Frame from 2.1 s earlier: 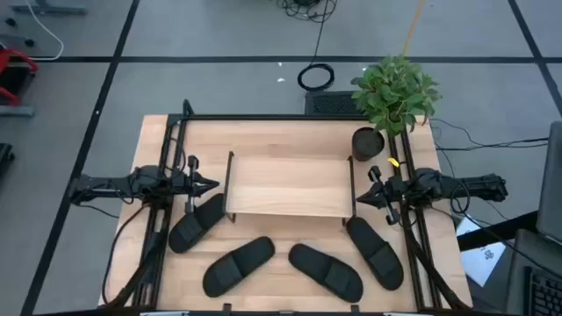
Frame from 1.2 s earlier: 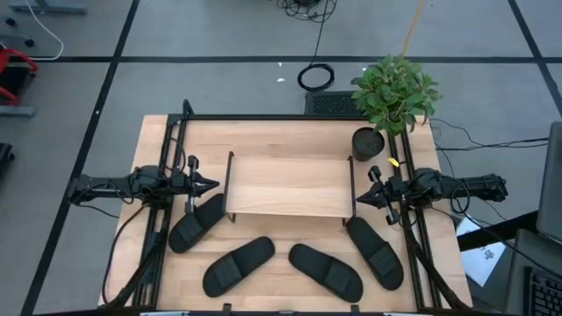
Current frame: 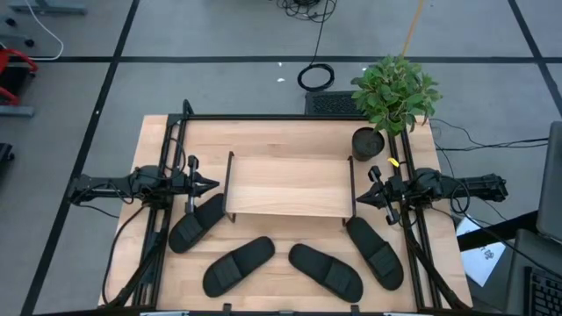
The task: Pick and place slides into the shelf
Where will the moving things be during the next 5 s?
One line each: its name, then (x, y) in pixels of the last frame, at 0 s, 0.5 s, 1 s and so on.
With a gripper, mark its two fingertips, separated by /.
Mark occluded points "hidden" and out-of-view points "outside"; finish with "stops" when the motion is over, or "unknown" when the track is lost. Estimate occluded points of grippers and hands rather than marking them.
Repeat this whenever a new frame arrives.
robot's left gripper: (219, 184)/(219, 185) (219, 184)/(219, 185) (219, 184)/(219, 185) (219, 183)/(219, 185) (219, 184)/(219, 185) (211, 181)/(211, 182) (199, 180)/(199, 182) (200, 153)/(201, 155) (177, 130)/(177, 130) (182, 181)/(182, 181) (227, 211)/(227, 211)

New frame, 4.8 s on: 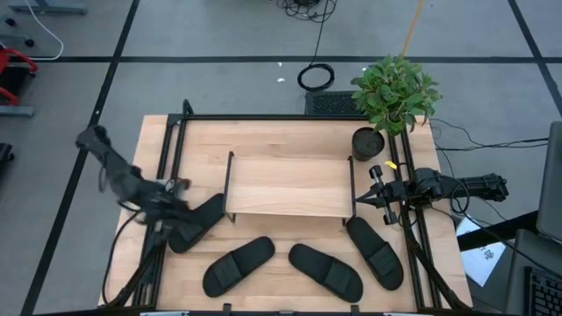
robot's left gripper: (206, 225)/(206, 225) (228, 185)/(228, 185) (202, 172)/(202, 173) (194, 197)/(194, 198) (194, 200)/(191, 209) (196, 203)/(192, 216) (194, 215)/(190, 228) (198, 217)/(194, 229) (195, 225)/(193, 236) (191, 233)/(191, 236) (195, 236)/(195, 236)

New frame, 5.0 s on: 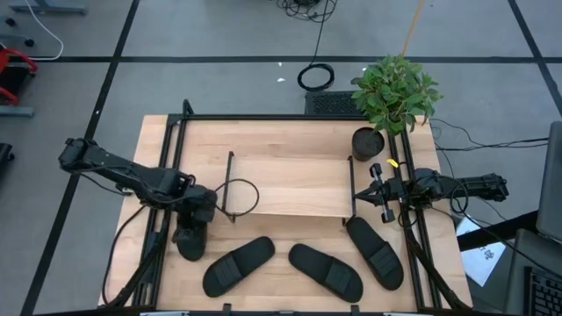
black slide sandal: (193, 223) (202, 216) (220, 200) (246, 184) (257, 184) (258, 182) stops
robot's left gripper: (195, 236)/(195, 236) (197, 234)/(197, 234) (217, 219)/(217, 219) (247, 195)/(247, 195) (258, 193)/(258, 193) (263, 189)/(263, 189) (265, 179)/(264, 182) (266, 170)/(263, 181) (262, 159)/(254, 176) (253, 193)/(252, 194) (269, 212)/(269, 212)

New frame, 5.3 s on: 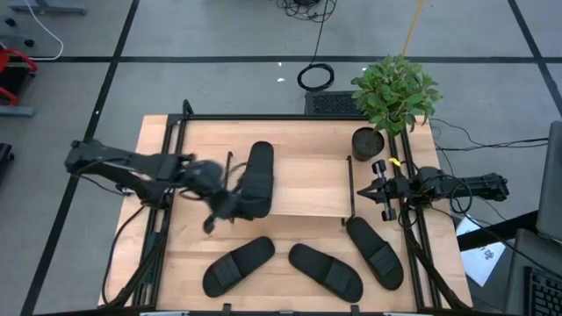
robot's left gripper: (251, 219)/(251, 219) (224, 200)/(224, 200) (221, 220)/(221, 220) (220, 220)/(220, 220) (220, 220)/(220, 220) (223, 214)/(223, 215) stops
robot's right gripper: (357, 194)/(357, 194) (357, 193)/(357, 193) (361, 202)/(361, 202) (364, 200)/(364, 200) (366, 192)/(364, 188) (372, 179)/(371, 173) (376, 204)/(375, 196) (374, 232)/(372, 222) (377, 244)/(374, 235) (376, 255)/(372, 247) (379, 264)/(375, 254)

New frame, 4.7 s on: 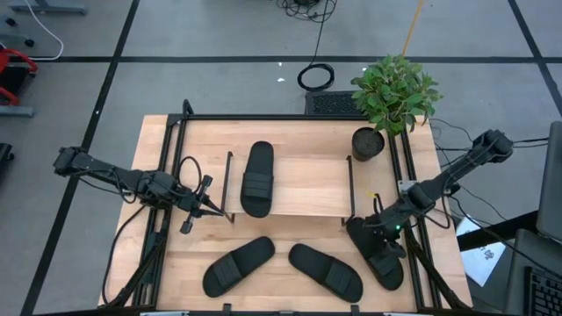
black slide sandal: (375, 254) (375, 254) (378, 254) (381, 246) (376, 241) (359, 240) (342, 231) (331, 219) (327, 212) (320, 195) (315, 191)
robot's left gripper: (224, 214)/(223, 215) (224, 214)/(224, 216) (224, 214)/(224, 216) (224, 214)/(223, 216) (224, 215)/(223, 216) (224, 215)/(223, 216) (224, 210)/(224, 212) (209, 176)/(209, 176) (213, 183)/(213, 183) stops
robot's right gripper: (378, 260)/(374, 251) (378, 264)/(374, 255) (378, 265)/(378, 264) (384, 258)/(384, 257) (380, 253)/(380, 253) (369, 254)/(369, 254) (351, 247)/(351, 247) (338, 232)/(337, 232) (336, 229)/(336, 229) (316, 202)/(316, 202) (307, 189)/(307, 188)

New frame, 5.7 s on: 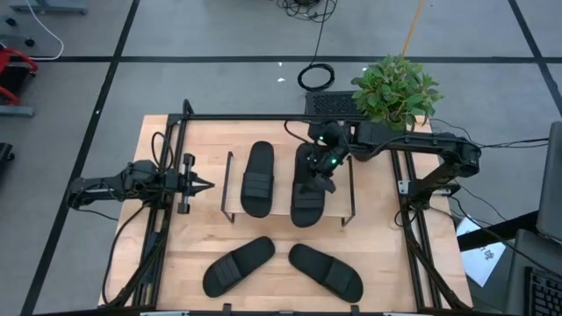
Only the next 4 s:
robot's right gripper: (303, 191)/(303, 190) (307, 191)/(307, 191) (305, 190)/(305, 188) (304, 187)/(304, 181) (307, 184)/(307, 174) (316, 178)/(314, 167) (343, 170)/(343, 169) (358, 189)/(358, 189) (361, 216)/(361, 216)

